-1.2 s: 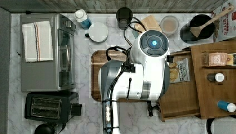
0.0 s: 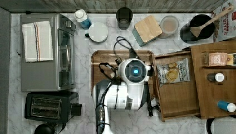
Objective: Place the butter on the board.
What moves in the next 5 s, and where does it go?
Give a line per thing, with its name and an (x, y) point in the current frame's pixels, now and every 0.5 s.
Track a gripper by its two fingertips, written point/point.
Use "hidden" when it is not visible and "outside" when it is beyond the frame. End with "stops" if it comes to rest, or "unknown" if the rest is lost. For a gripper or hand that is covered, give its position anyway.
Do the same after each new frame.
gripper: (124, 76)/(122, 74) (107, 90)/(104, 88) (105, 95)/(99, 90) (109, 96)/(98, 85) (109, 94)/(99, 83) stops

